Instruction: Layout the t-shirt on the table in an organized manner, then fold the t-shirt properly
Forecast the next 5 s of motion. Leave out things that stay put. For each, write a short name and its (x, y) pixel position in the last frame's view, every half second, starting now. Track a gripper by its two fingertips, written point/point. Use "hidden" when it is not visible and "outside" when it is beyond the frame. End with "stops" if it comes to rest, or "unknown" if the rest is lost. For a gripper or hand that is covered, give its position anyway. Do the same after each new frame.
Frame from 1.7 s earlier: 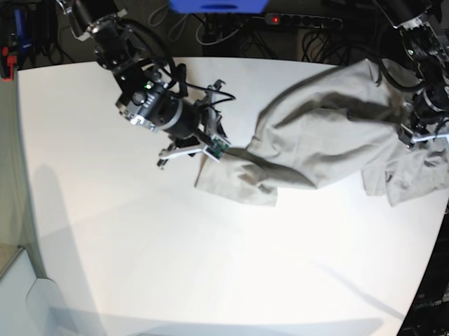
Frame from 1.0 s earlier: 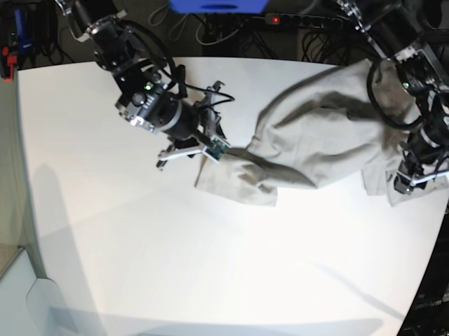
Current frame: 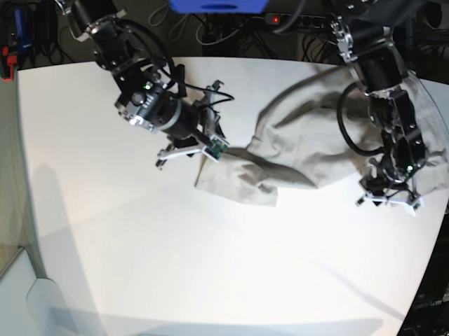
light grey t-shirt: (342, 138) (342, 138) (342, 138) (342, 138) (342, 139) (343, 145) (343, 151) (343, 156) (342, 160) stops
robot's left gripper: (383, 185)/(370, 196) (383, 185)/(371, 196) (378, 178)/(366, 189) (378, 176)/(365, 186) (379, 177)/(370, 184) (365, 187)/(364, 187) (372, 258)/(371, 259) (360, 329)/(359, 330) (352, 316)/(335, 325) (375, 189)/(360, 199) (400, 124)/(387, 134)
robot's right gripper: (222, 140)/(217, 146) (219, 139)/(214, 146) (219, 139)/(214, 146) (219, 139)/(214, 146) (214, 137)/(209, 143) (214, 137)/(209, 143) (214, 136)/(209, 142) (216, 139)/(211, 145) (207, 144)/(201, 150) (204, 151)/(199, 158) (201, 164)/(195, 170)

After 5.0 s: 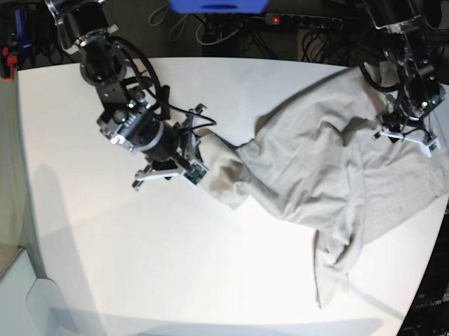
light grey t-shirt: (342, 162) (344, 168) (344, 168) (344, 168) (334, 168) (321, 167) (308, 166) (300, 163) stops
robot's left gripper: (400, 124)/(387, 134) (430, 133)/(416, 141) (437, 136)/(423, 144) (433, 134)/(419, 142) (433, 135)/(419, 143) (423, 156)/(408, 165) (351, 186)/(335, 195) (359, 148)/(342, 155) (441, 147)/(426, 156) (349, 185)/(334, 195) (351, 157)/(337, 166)
robot's right gripper: (201, 164)/(195, 170) (209, 173)/(203, 179) (238, 202)/(229, 211) (244, 202)/(235, 209) (196, 204)/(186, 209) (134, 181)/(124, 185) (147, 138)/(136, 143) (147, 138)/(135, 144) (150, 151)/(138, 158) (159, 180)/(147, 187) (191, 197)/(166, 214)

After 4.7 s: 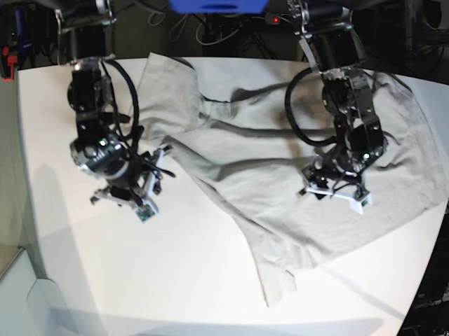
light grey t-shirt: (298, 162) (298, 162) (298, 163) (297, 162) (305, 160) (310, 160) stops
robot's left gripper: (325, 178)/(311, 188) (366, 151)/(352, 161) (363, 135)/(349, 145) (361, 133)/(347, 142) (362, 133)/(347, 143) (371, 149)/(355, 159) (331, 180)/(317, 191) (293, 196)/(277, 206) (270, 224)/(254, 232) (266, 217)/(248, 223) (264, 213)/(258, 214)
robot's right gripper: (162, 190)/(150, 197) (215, 200)/(189, 218) (225, 193)/(201, 208) (221, 199)/(219, 200) (283, 157)/(282, 159) (283, 106)/(278, 125) (236, 147)/(223, 168) (213, 134)/(199, 153) (185, 134)/(171, 152) (167, 143)/(151, 160) (163, 144)/(147, 161)

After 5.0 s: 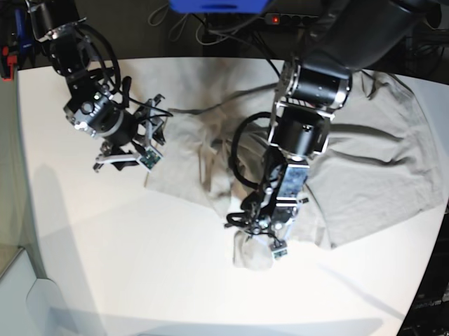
light grey t-shirt: (310, 160) (312, 157) (315, 149) (317, 143) (317, 142) (316, 141) (315, 141) (304, 146) (294, 150) (291, 150) (288, 150)
robot's left gripper: (264, 213)/(258, 214) (290, 241)/(288, 242) (380, 190)/(380, 191) (401, 137)/(401, 139) (383, 122)/(383, 124) (381, 119)/(380, 125) (369, 119)/(367, 125) (363, 122)/(361, 127) (328, 145)/(324, 150) (329, 144)/(325, 149) (339, 137)/(336, 142)
robot's right gripper: (163, 144)/(147, 161) (164, 144)/(147, 160) (171, 144)/(155, 160) (190, 147)/(173, 163) (246, 158)/(227, 178) (300, 166)/(282, 188) (308, 170)/(291, 189) (308, 152)/(291, 170) (270, 143)/(254, 162) (280, 169)/(263, 189) (288, 176)/(270, 195)

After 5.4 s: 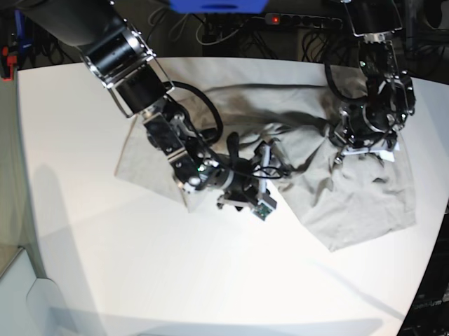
light grey t-shirt: (286, 150) (286, 150) (286, 150) (286, 150) (285, 152) (279, 159) (274, 168) (271, 178) (269, 187) (276, 184) (278, 183)
robot's left gripper: (339, 137)/(336, 142) (339, 138)/(336, 143) (339, 138)/(336, 143) (339, 138)/(336, 143) (344, 158)/(341, 163) (362, 235)/(360, 241) (319, 167)/(316, 172) (349, 151)/(345, 156) (371, 151)/(366, 155) (388, 163)/(383, 167) (384, 189)/(380, 194)
robot's right gripper: (288, 172)/(270, 191) (283, 159)/(266, 175) (285, 164)/(275, 173) (288, 186)/(286, 187) (287, 203)/(285, 205) (265, 226)/(263, 228) (229, 282)/(227, 284) (214, 302)/(211, 303) (157, 308)/(154, 309) (144, 290)/(130, 292) (142, 205)/(130, 208)

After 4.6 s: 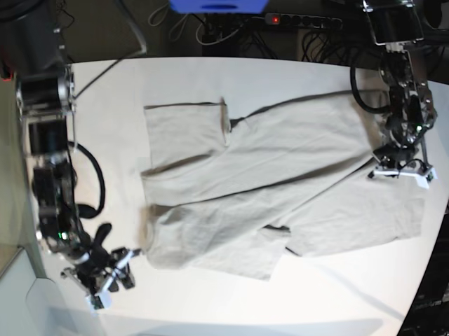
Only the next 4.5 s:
light grey t-shirt: (278, 183) (278, 183) (277, 181) (276, 179) (275, 178) (275, 178) (272, 169) (261, 158) (256, 154) (253, 152)
robot's left gripper: (388, 169)/(383, 173) (384, 194)/(380, 198) (379, 206)/(375, 211) (394, 210)/(389, 214) (392, 196)/(388, 200) (392, 184)/(387, 188) (392, 185)/(388, 189) (386, 197)/(382, 201) (378, 200)/(373, 204) (372, 172)/(367, 175)
robot's right gripper: (138, 287)/(124, 291) (146, 184)/(141, 185) (157, 145)/(156, 145) (154, 95)/(153, 95) (145, 137)/(144, 137) (166, 188)/(165, 188) (156, 142)/(155, 143) (135, 101)/(134, 102) (113, 96)/(112, 96) (112, 142)/(111, 143)

